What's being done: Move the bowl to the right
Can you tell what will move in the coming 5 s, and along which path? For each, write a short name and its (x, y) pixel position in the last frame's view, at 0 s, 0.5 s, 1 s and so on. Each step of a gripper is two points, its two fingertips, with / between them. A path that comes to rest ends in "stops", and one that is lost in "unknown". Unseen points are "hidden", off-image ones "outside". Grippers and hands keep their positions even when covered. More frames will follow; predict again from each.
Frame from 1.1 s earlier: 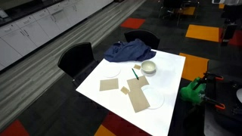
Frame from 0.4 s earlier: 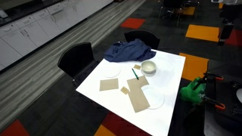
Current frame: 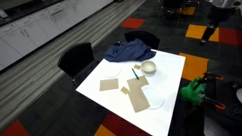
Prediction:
gripper: (205, 37)/(201, 45) (187, 41)/(179, 47) (175, 43)/(166, 48) (168, 49)/(159, 52) (166, 55)/(158, 59) (166, 55)/(158, 59) (162, 60)/(153, 63) (157, 63)/(149, 65) (158, 62)/(149, 63) (156, 64)/(148, 65) (154, 66)/(150, 66)

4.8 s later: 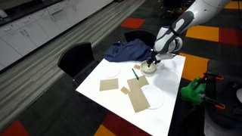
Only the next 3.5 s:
cream bowl: (148, 67) (150, 65) (152, 62) (155, 59) (158, 59) stops
gripper: (154, 66)/(149, 66) (153, 66)/(152, 66) (156, 63)/(155, 63) (162, 59)/(161, 59) (167, 58)/(163, 59) (172, 54)/(164, 55) (173, 50)/(164, 52) (170, 49)/(162, 53)

